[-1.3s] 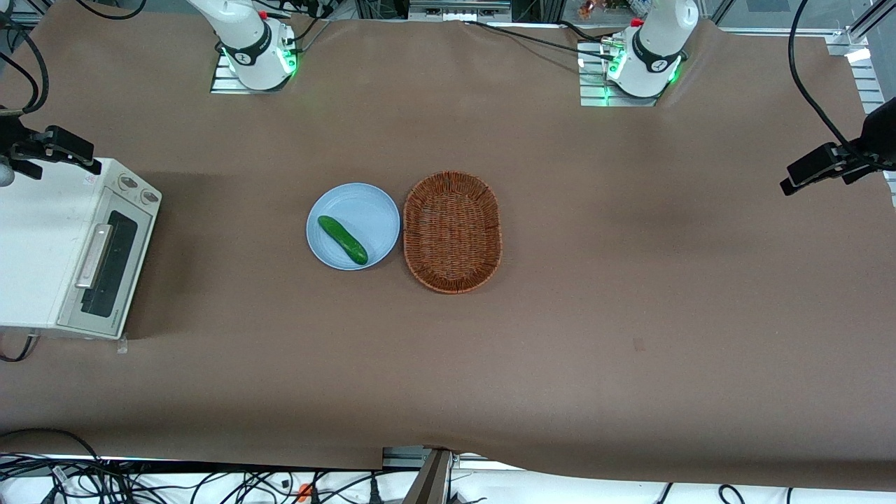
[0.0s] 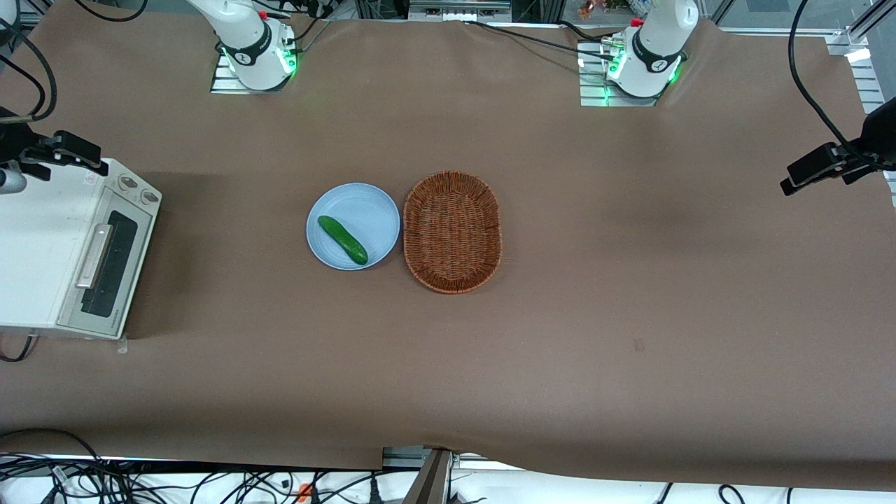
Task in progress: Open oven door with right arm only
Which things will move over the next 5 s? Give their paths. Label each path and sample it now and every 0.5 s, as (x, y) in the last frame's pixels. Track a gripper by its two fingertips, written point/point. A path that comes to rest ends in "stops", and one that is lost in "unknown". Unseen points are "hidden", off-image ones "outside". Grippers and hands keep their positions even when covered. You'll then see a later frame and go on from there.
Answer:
toaster oven door: (106, 265) (106, 265) (106, 265) (106, 265) (106, 265) (106, 265) (117, 265) (129, 266) (143, 267) (158, 272) (165, 275)
gripper: (53, 177)/(105, 172) (79, 192)/(123, 189) (86, 200)/(92, 200) (81, 241)/(82, 242) (91, 253)/(91, 253) (92, 254)/(92, 254) (99, 255)/(99, 255) (136, 261)/(136, 261) (163, 267)/(163, 267) (193, 279)/(193, 279) (203, 283)/(203, 283)

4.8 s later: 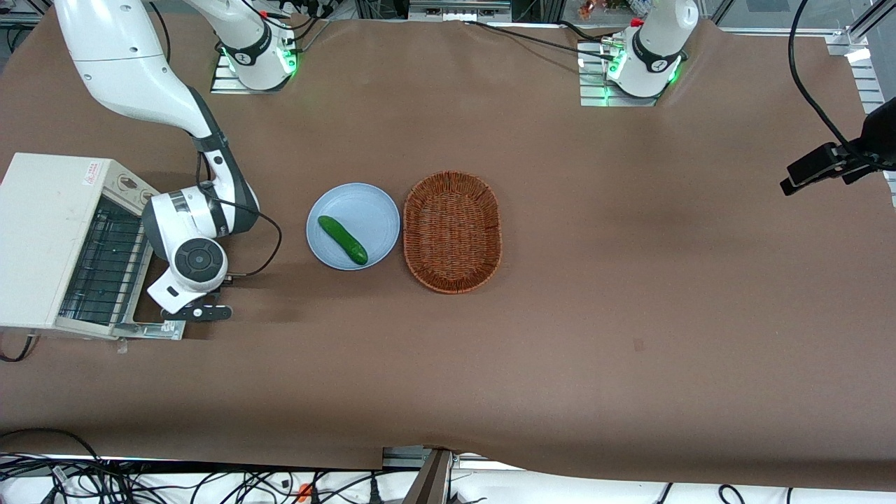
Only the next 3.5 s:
gripper: (199, 282)/(200, 282) (205, 283)/(205, 283) (223, 281)/(224, 281) (190, 267)/(212, 268) (98, 201)/(150, 204) (60, 170)/(111, 174) (62, 169)/(112, 173) unknown

